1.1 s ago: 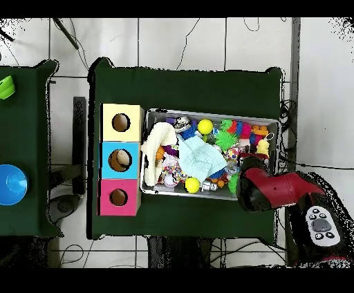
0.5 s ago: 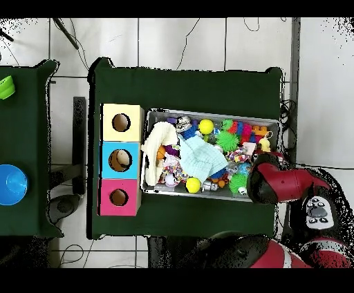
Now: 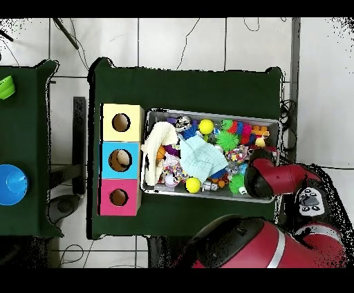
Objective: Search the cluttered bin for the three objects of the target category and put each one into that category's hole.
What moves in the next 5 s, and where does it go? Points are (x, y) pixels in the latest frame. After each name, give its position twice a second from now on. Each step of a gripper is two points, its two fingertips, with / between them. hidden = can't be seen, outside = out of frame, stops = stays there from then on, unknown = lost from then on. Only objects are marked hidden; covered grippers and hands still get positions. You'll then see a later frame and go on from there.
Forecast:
small yellow plush toy with white loop: (261, 143) (263, 143) (266, 143) (266, 143) hidden hidden hidden hidden hidden hidden (226, 158)
gripper: (259, 139)/(269, 140) (261, 138)/(270, 139) (267, 137)/(269, 137) (267, 138)/(269, 138) (272, 152)/(274, 152) (276, 152)/(277, 153) (272, 147)/(274, 148) (255, 137)/(256, 137) (252, 140)/(253, 141) (246, 154)/(248, 155) (236, 154)/(237, 155)

